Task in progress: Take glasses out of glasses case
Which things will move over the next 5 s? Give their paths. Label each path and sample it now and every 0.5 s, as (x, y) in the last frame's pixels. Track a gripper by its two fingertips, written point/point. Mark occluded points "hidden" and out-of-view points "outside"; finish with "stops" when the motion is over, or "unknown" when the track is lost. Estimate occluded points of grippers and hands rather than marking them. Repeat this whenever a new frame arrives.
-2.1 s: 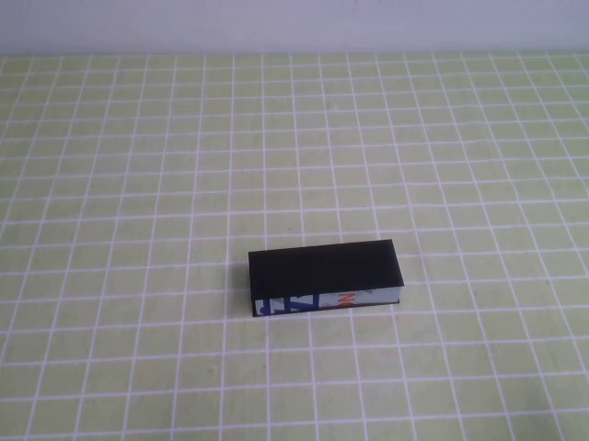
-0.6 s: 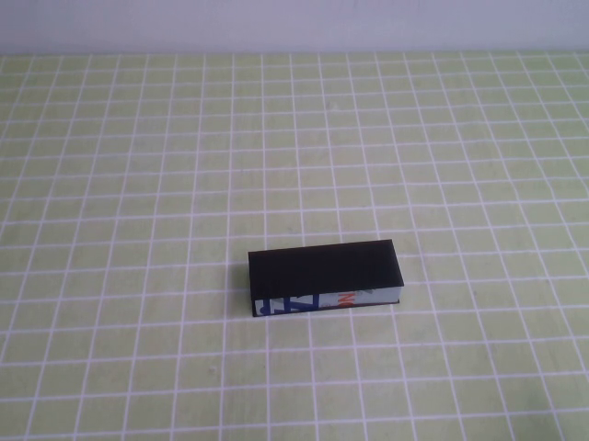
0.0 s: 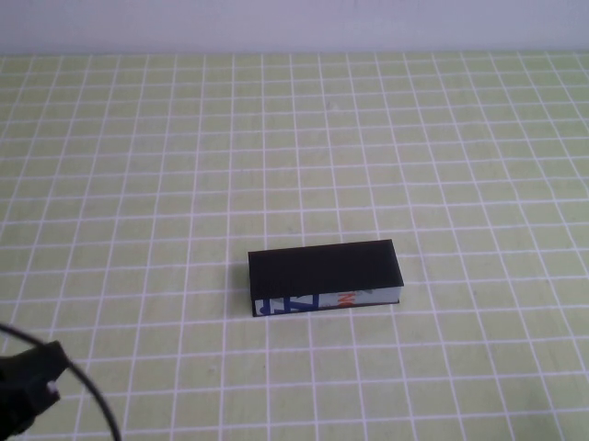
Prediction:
black glasses case with printed side: (325, 277) (325, 277) (325, 277) (325, 277) (325, 277) (325, 277) (325, 277) (325, 277) (323, 275) (319, 266) (314, 257)
robot's left gripper: (53, 356)/(53, 356) (156, 237)/(156, 237) (262, 224)/(262, 224) (263, 239)/(263, 239) (260, 247)/(260, 247) (258, 247)/(258, 247) (258, 247)/(258, 247) (259, 248)/(259, 248) (259, 249)/(259, 249) (257, 247)/(257, 247) (259, 241)/(259, 241)
robot's right gripper: outside outside outside outside outside (569, 303)/(569, 303) (376, 299)/(376, 299) (328, 299)/(333, 271) (323, 299)/(323, 270) (317, 277)/(317, 269) (315, 251)/(315, 249)

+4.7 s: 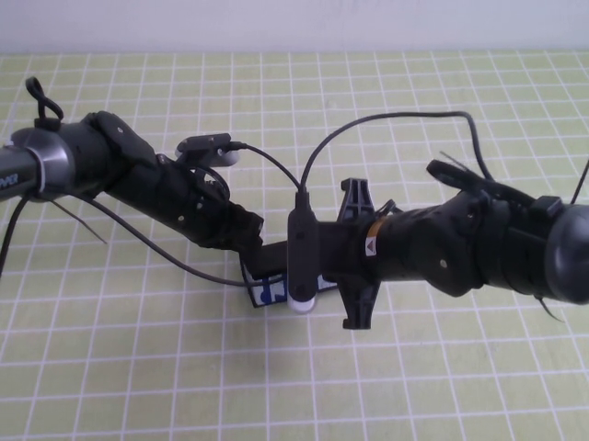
black glasses case with printed side: (317, 261) (312, 255) (315, 259) (318, 262) (326, 261) (329, 260) (328, 259) (327, 259) (329, 258) (329, 258) (331, 246)
robot's left gripper: (258, 249)/(258, 249) (259, 240)/(259, 240) (255, 229)/(255, 229) (254, 215)/(254, 215) (249, 195)/(249, 195) (274, 274)/(274, 274) (282, 271)/(282, 271) (279, 269)/(279, 269) (282, 254)/(282, 254) stops
robot's right gripper: (316, 261)/(316, 257) (315, 252)/(315, 249) (316, 268)/(316, 266) (316, 272)/(317, 267) (318, 257)/(318, 255) (324, 251)/(324, 249) (324, 249)/(324, 247) (321, 244)/(321, 243) (321, 242)/(321, 241) (310, 236)/(319, 213) (313, 285)/(313, 285)

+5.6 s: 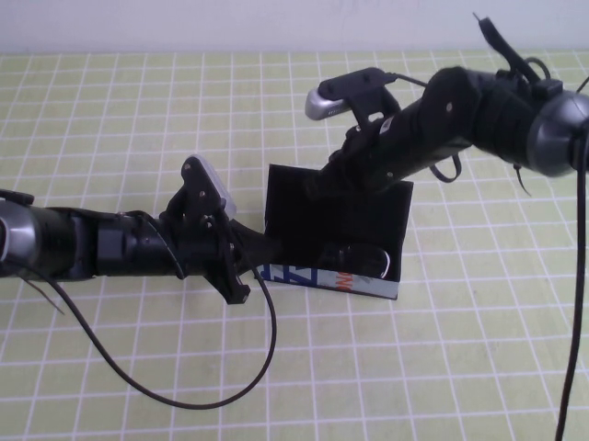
black-framed glasses: (334, 257) (334, 258) (334, 260) (334, 260) (334, 259) (338, 247) (365, 207) (391, 167) (456, 218) (479, 289) (470, 306)
robot's left gripper: (280, 251)/(280, 251) (280, 251)/(280, 251) (279, 251)/(279, 251) (279, 251)/(279, 251) (280, 251)/(280, 251) (280, 251)/(280, 251) (281, 248)/(281, 248) (278, 172)/(278, 172) (277, 178)/(277, 178) stops
robot's right gripper: (326, 187)/(326, 187) (334, 211)/(334, 211) (321, 221)/(322, 220) (328, 253)/(331, 229) (328, 262)/(332, 238) (330, 264)/(333, 241) (329, 248)/(330, 245) (336, 175)/(337, 172) (487, 200)/(490, 199) (467, 283)/(474, 283) (464, 274)/(492, 275)

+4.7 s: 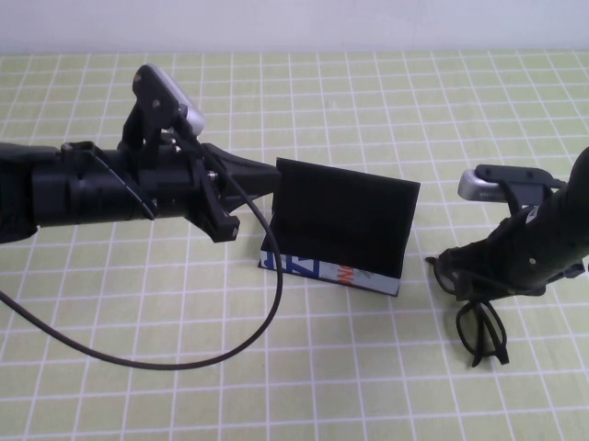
robot's left gripper: (277, 178)/(277, 178) (267, 170)/(267, 170) (158, 184)/(158, 184) (58, 295)/(58, 295) (61, 386)/(61, 386) (62, 386)/(62, 386) (63, 386)/(63, 386) (63, 386)/(63, 386) (63, 386)/(63, 386) (16, 362)/(16, 362) outside
robot's right gripper: (457, 292)/(479, 293) (503, 272)/(523, 271) outside outside outside outside outside outside stops

